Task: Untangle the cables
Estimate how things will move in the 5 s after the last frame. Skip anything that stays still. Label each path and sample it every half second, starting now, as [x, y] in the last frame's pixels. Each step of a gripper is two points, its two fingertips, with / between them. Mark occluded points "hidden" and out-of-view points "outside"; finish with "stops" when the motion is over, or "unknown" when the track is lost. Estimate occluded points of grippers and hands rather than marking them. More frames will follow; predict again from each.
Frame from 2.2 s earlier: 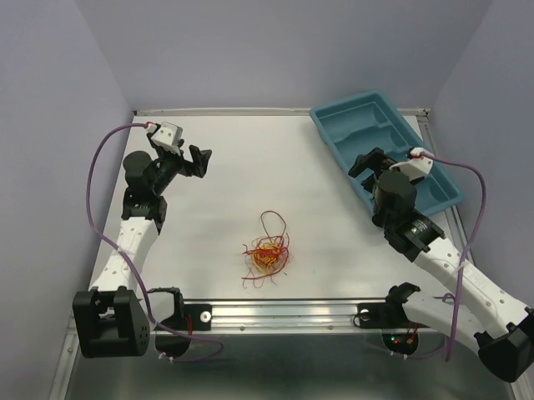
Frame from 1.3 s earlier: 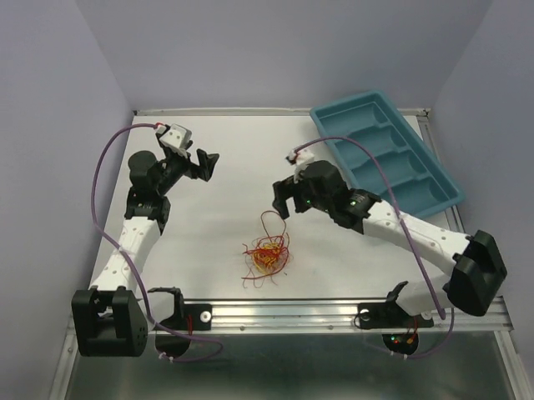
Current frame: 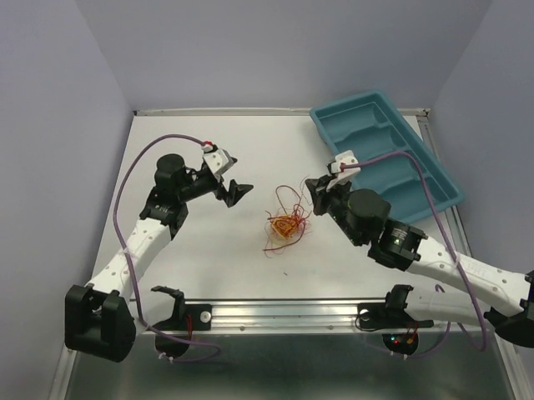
tangle of red, orange and yellow wires: [286, 223] [292, 225] [285, 219] [258, 198] [265, 218] [256, 201] [257, 200] [257, 199] [264, 186] [261, 167] [236, 178]
thin red-and-white twisted wire: [288, 223] [292, 225] [285, 220] [258, 200] [266, 220] [259, 206] [258, 204] [258, 203] [266, 188] [266, 164] [242, 177]
robot's left gripper: [237, 161]/[252, 185] [269, 196]/[278, 221] [280, 214]/[280, 214] [266, 183]/[266, 183] [263, 185]/[263, 185] [221, 157]/[221, 157] [218, 154]/[218, 154] [227, 160]/[227, 160] [218, 157]/[218, 157] [187, 143]/[187, 143] [214, 151]/[214, 151]
robot's right gripper: [304, 180]/[304, 180] [301, 183]/[316, 178] [304, 180]/[320, 176] [274, 201]/[293, 191] [260, 214]/[279, 201] [269, 202]/[269, 202] [281, 183]/[289, 181] [267, 206]/[286, 198] [273, 204]/[273, 204] [294, 172]/[299, 173] [286, 191]/[306, 189]

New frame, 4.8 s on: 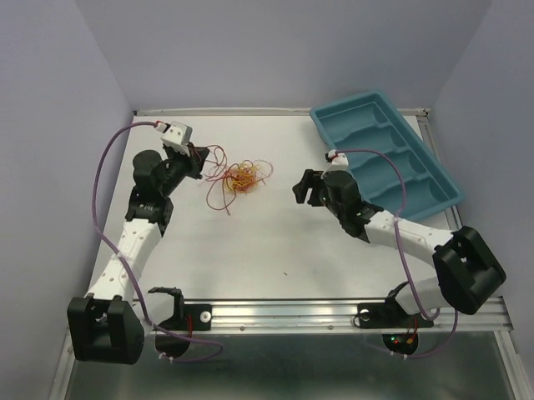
tangle of red, orange and yellow wires: [236, 177] [237, 180] [236, 180] [248, 181] [287, 163] [270, 198] [266, 198] [266, 185] [250, 174] [211, 185] [237, 192]
thin red-and-white twisted wire: [242, 176] [242, 179] [239, 179] [254, 179] [300, 159] [273, 193] [269, 193] [269, 180] [252, 171] [211, 185] [241, 191]
robot's left gripper: [207, 149]/[207, 149] [215, 151]/[215, 151] [215, 151]/[215, 151] [201, 145]/[201, 145] [153, 145]/[153, 145] [220, 155]/[240, 169] [257, 181]/[267, 195] [235, 160]/[235, 160] [177, 141]/[177, 141] [197, 145]/[197, 145] [238, 157]/[238, 157]
robot's right gripper: [294, 187]/[312, 186] [268, 194]/[289, 188] [243, 188]/[262, 177] [267, 178]/[267, 178] [323, 161]/[323, 161] [286, 188]/[286, 188] [272, 196]/[272, 196] [294, 173]/[294, 173] [344, 160]/[352, 164] [301, 174]/[328, 174] [259, 198]/[281, 184]

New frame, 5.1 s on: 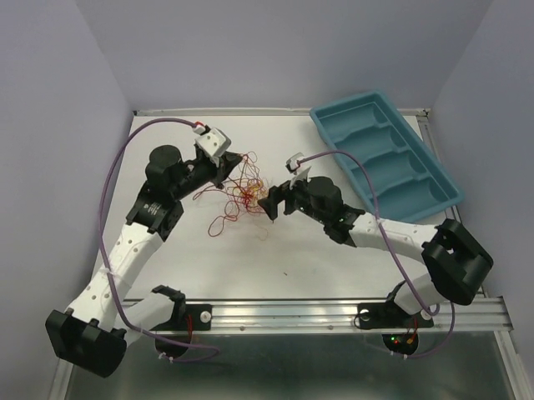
tangle of red, orange and yellow wires: [242, 193] [253, 173] [254, 139] [254, 145] [254, 145] [244, 152] [244, 162] [244, 173] [231, 161] [230, 151] [255, 174]
thin red-and-white twisted wire: [247, 192] [255, 169] [260, 137] [264, 145] [265, 145] [257, 152] [251, 164] [245, 176] [236, 166] [231, 146] [240, 153]
robot's left gripper: [240, 156]/[240, 156] [244, 127]/[244, 127] [178, 78]/[178, 78] [171, 73]/[171, 73] [130, 69]/[130, 69] [88, 65]/[88, 65] [138, 70]/[138, 70] [178, 88]/[178, 88] [176, 69]/[176, 69] outside [140, 66]/[140, 66]
robot's right gripper: [257, 200]/[278, 186] [264, 194]/[264, 194] [281, 152]/[283, 153] [306, 165]/[329, 175] [344, 160]/[353, 165] [377, 164]/[381, 167] [335, 163]/[353, 168] [280, 187]/[303, 175] [259, 196]/[279, 182] [288, 181]/[290, 180] [306, 164]/[314, 164]

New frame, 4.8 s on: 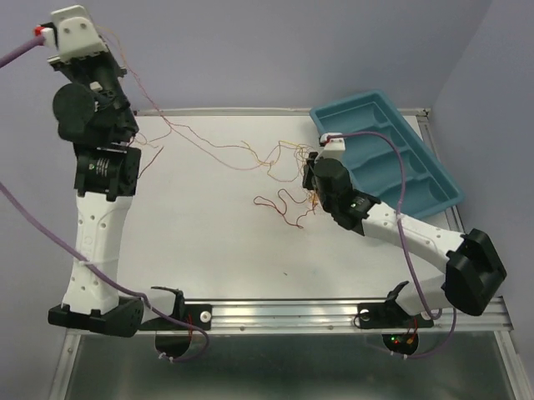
tangle of red, orange and yellow wires: [255, 171] [255, 178] [255, 185] [253, 189] [250, 189] [254, 189] [244, 188] [242, 194] [242, 197] [242, 197] [246, 194]
thin red-and-white twisted wire: [238, 150] [243, 158] [249, 167] [253, 173] [254, 173] [234, 138] [173, 69] [169, 54] [201, 54] [209, 54] [198, 57]
robot's left gripper: [87, 28]/[87, 28] [158, 91]/[159, 91] [184, 116]/[212, 132] [254, 173]/[266, 199] [271, 197]/[272, 200] [224, 132]/[224, 132] [149, 64]/[149, 64] [150, 12]/[150, 12] [198, 39]/[198, 39] [201, 39]/[201, 39] [173, 41]/[173, 41]
robot's right gripper: [305, 165]/[308, 165] [307, 166]/[307, 166] [294, 171]/[294, 170] [295, 170]/[296, 170] [296, 169]/[296, 169] [316, 169]/[316, 169] [295, 187]/[303, 186] [262, 192]/[280, 175] [220, 189]/[232, 165] [190, 177]/[204, 156] [188, 161]/[188, 161]

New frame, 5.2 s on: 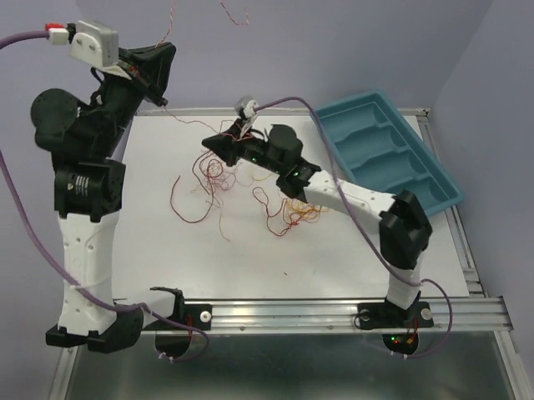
tangle of red, orange and yellow wires: [248, 193] [274, 223] [275, 228] stops
thin red-and-white twisted wire: [192, 58] [241, 125] [247, 158] [245, 169] [247, 170] [246, 170] [244, 166] [234, 144] [174, 64] [112, 29] [190, 91]
robot's left gripper: [176, 43]/[176, 43] [234, 120]/[234, 120] [251, 143]/[252, 145] [261, 154]/[267, 169] [260, 155]/[268, 170] [255, 149]/[262, 161] [262, 156]/[262, 156] [240, 130]/[240, 130] [181, 27]/[181, 27] outside [197, 70]/[197, 70]
robot's right gripper: [200, 145]/[200, 145] [244, 146]/[244, 146] [259, 169]/[259, 169] [264, 167]/[264, 167] [258, 173]/[258, 173] [250, 178]/[250, 178] [248, 184]/[251, 181] [242, 197]/[253, 187] [255, 195]/[255, 195] [261, 198]/[261, 198] [252, 176]/[277, 165]

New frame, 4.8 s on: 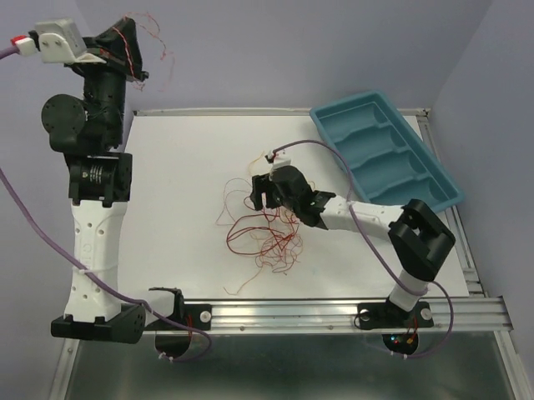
thin red-and-white twisted wire: [144, 48] [240, 138] [251, 158] [258, 173] [261, 177] [261, 177] [315, 150] [369, 154] [415, 158] [406, 193] [404, 195]
robot's left gripper: [131, 17]/[131, 17] [243, 115]/[243, 115] [261, 141]/[261, 141] [270, 160]/[270, 160] [275, 170]/[275, 170] [271, 163]/[273, 166] [244, 145]/[260, 156] [241, 143]/[258, 153] [245, 147]/[261, 158] [247, 150]/[262, 161] [248, 151]/[263, 162]
robot's right gripper: [251, 196]/[271, 189] [258, 177]/[282, 162] [260, 180]/[284, 163] [264, 180]/[286, 164] [261, 183]/[279, 168] [273, 174]/[273, 174] [332, 149]/[332, 149] [399, 160]/[399, 160] [423, 186]/[423, 186] [422, 208]/[422, 208] [415, 209]/[415, 209]

